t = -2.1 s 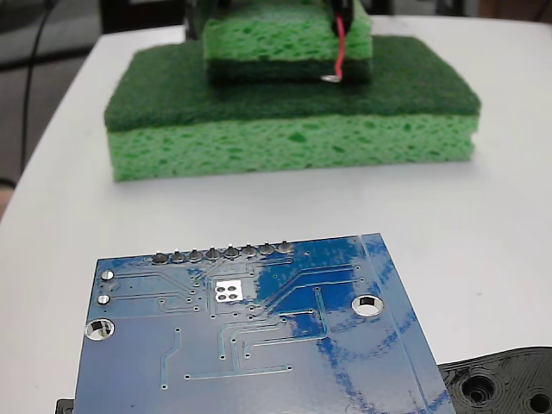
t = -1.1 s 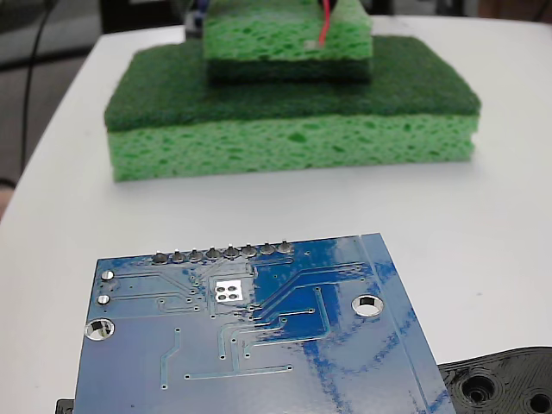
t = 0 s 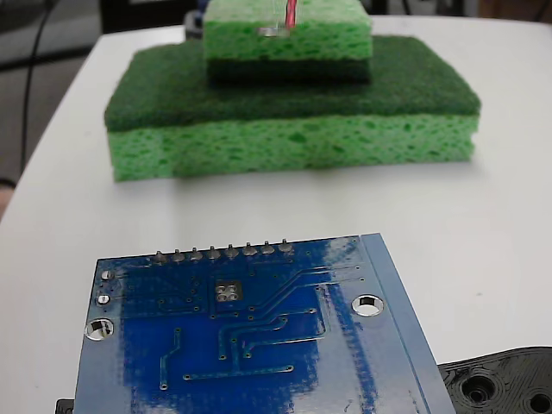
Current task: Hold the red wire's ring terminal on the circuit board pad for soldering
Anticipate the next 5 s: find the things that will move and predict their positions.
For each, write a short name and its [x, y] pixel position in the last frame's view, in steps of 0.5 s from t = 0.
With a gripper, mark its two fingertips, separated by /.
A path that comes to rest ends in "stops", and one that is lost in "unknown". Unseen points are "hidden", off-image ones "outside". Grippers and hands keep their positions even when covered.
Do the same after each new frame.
red wire with ring terminal: [286, 17] [287, 129] [285, 155] [276, 175] [267, 195] [260, 207] [256, 207] [253, 207] [251, 208] stops
soldering iron: hidden hidden hidden hidden hidden hidden hidden [392, 169] [390, 210] [388, 250] [388, 259]
black gripper: outside [36, 93]/[292, 50] [31, 112]/[290, 69] [29, 128]/[281, 87] [27, 143]/[273, 104] [26, 153]/[266, 116] [28, 154]/[263, 117] [28, 155]/[260, 119] [26, 157]/[257, 121] stops

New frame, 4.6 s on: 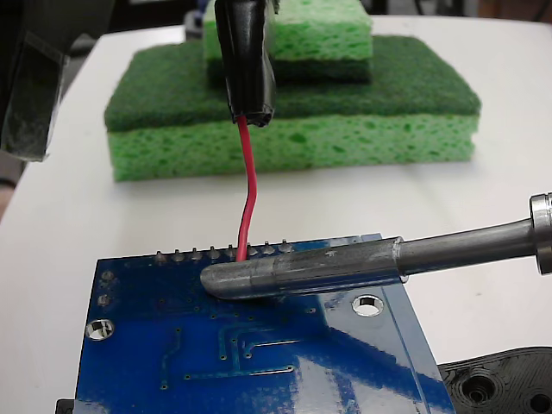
red wire with ring terminal: [248, 209] [248, 209] [248, 209] [268, 145] [330, 38] [374, 19] [376, 32] [378, 45] stops
black gripper: [24, 158]/[254, 122] [24, 158]/[254, 122] [24, 158]/[254, 122] [24, 158]/[254, 122] outside outside [222, 24]/[371, 17] [227, 34]/[373, 29] stops

